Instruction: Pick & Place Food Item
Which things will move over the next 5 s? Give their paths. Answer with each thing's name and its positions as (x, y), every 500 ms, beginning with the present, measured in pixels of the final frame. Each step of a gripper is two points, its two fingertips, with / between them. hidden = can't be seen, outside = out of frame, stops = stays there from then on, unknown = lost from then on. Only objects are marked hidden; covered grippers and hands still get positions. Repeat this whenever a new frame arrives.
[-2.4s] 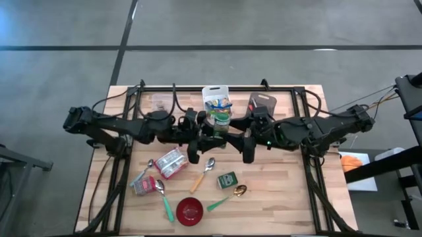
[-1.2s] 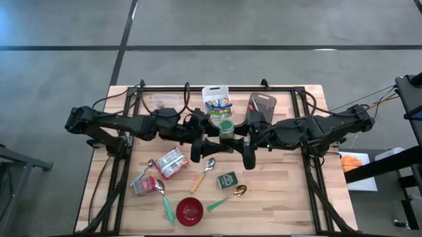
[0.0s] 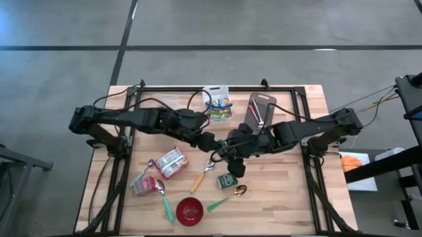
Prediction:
green-lidded spice jar: (223, 146) hidden hidden hidden hidden hidden hidden (177, 105) hidden (168, 100) (169, 102)
robot's left gripper: (212, 143)/(222, 148) (215, 152)/(224, 156) (218, 149)/(226, 151) (217, 152)/(225, 154) (219, 152)/(224, 153) (219, 151)/(224, 153) (208, 138)/(213, 141) (166, 97)/(173, 98) (157, 93)/(164, 97) (164, 96)/(170, 100) (167, 97)/(173, 100)
robot's right gripper: (221, 156)/(224, 148) (220, 160)/(222, 151) (219, 160)/(221, 152) (218, 158)/(220, 150) (219, 157)/(221, 148) (218, 159)/(223, 145) (222, 161)/(229, 144) (227, 171)/(234, 154) (227, 171)/(235, 156) stops

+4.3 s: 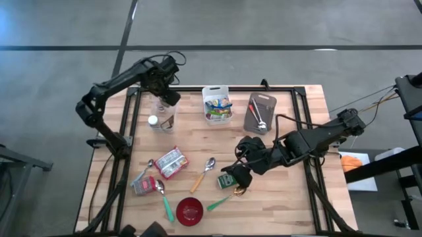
robot's left gripper: (161, 96)/(167, 100) (165, 97)/(172, 100) (168, 97)/(174, 100) (167, 103)/(173, 106) (167, 103)/(174, 105) (162, 105)/(176, 109) (158, 104)/(169, 108) (159, 129)/(167, 139) (146, 158)/(150, 172) (147, 173)/(148, 188) (148, 173)/(148, 188)
robot's right gripper: (227, 171)/(236, 156) (226, 172)/(236, 158) (227, 175)/(237, 161) (228, 177)/(237, 163) (228, 178)/(237, 163) (228, 178)/(237, 163) (229, 179)/(237, 163) (229, 179)/(237, 163) (231, 182)/(237, 164) (232, 185)/(238, 167) (233, 186)/(239, 168)

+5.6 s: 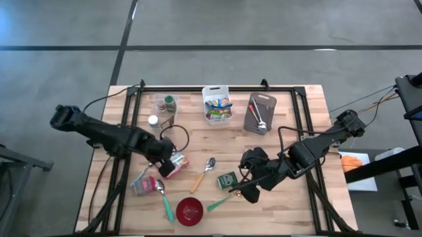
pink and white snack bag: (171, 163) (171, 163) (171, 163) (171, 162) (175, 161) (184, 160) (193, 157) stops
robot's left gripper: (163, 158)/(171, 169) (163, 161)/(167, 168) (167, 158)/(171, 168) (169, 160)/(171, 165) (170, 163)/(171, 163) (181, 158)/(181, 158) (188, 144)/(188, 144) (182, 149)/(182, 150) (178, 150)/(185, 162) (181, 148)/(186, 160) (179, 150)/(187, 159)
robot's right gripper: (232, 186)/(239, 168) (233, 186)/(239, 169) (233, 186)/(239, 168) (232, 186)/(239, 168) (232, 185)/(239, 167) (228, 174)/(239, 161) (221, 164)/(234, 154) (223, 168)/(235, 156) stops

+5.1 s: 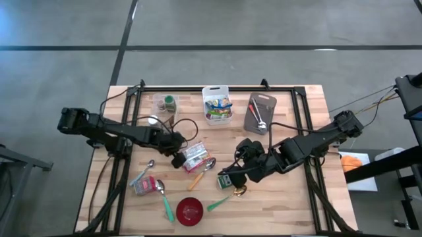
pink and white snack bag: (194, 157) (194, 157) (194, 157) (195, 156) (195, 156) (200, 154) (212, 148) (219, 125) (215, 102) (215, 106) (216, 107)
robot's left gripper: (179, 151)/(185, 161) (179, 156)/(182, 167) (181, 155)/(184, 166) (182, 156)/(184, 164) (182, 160)/(183, 161) (189, 160)/(189, 160) (203, 156)/(203, 156) (213, 128)/(213, 128) (208, 106)/(208, 106) (207, 110)/(207, 110) (206, 112)/(206, 112)
robot's right gripper: (224, 169)/(235, 156) (224, 172)/(235, 158) (224, 172)/(235, 158) (224, 172)/(235, 159) (225, 174)/(235, 160) (225, 175)/(235, 161) (228, 177)/(237, 162) (239, 173)/(246, 158) (247, 177)/(250, 159) stops

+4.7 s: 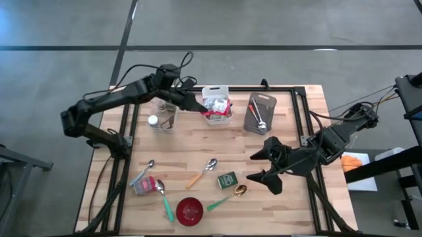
pink and white snack bag: (216, 107) (216, 107) (216, 99) (219, 93) (219, 89) (218, 92) (217, 98) stops
robot's left gripper: (207, 111)/(207, 111) (207, 109)/(207, 109) (210, 95)/(210, 95) (214, 92)/(214, 92) (218, 85)/(218, 85) (217, 87)/(217, 87) (215, 93)/(215, 93) (213, 96)/(213, 96) (213, 98)/(214, 97) (212, 101)/(214, 99) (212, 103)/(217, 93)

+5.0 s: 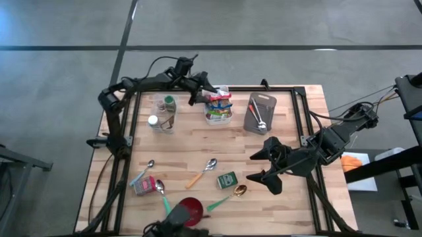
small blue-handled spoon: (142, 172) (142, 172) (142, 172) (142, 172) (142, 172) (142, 173) (142, 173) hidden hidden (184, 163) (194, 152)
pink and grey spice tin: (144, 186) (144, 186) (144, 186) (144, 186) (145, 186) (145, 187) (145, 187) (146, 190) (149, 195) stops
robot's left gripper: (212, 103)/(217, 93) (207, 117)/(206, 130) (179, 149)/(177, 166) (156, 152)/(162, 166) (146, 168)/(151, 176) (140, 168)/(145, 176) (141, 171)/(142, 173) (149, 175)/(149, 175) (162, 174)/(162, 174) (186, 164)/(186, 164) (201, 149)/(201, 149)
robot's right gripper: (247, 178)/(250, 159) (247, 178)/(250, 159) (247, 178)/(250, 159) (247, 178)/(250, 159) (247, 178)/(250, 159) (247, 178)/(250, 159) (247, 178)/(250, 159) (247, 178)/(250, 159) (247, 178)/(250, 159) (243, 173)/(247, 154) (238, 154)/(245, 137)

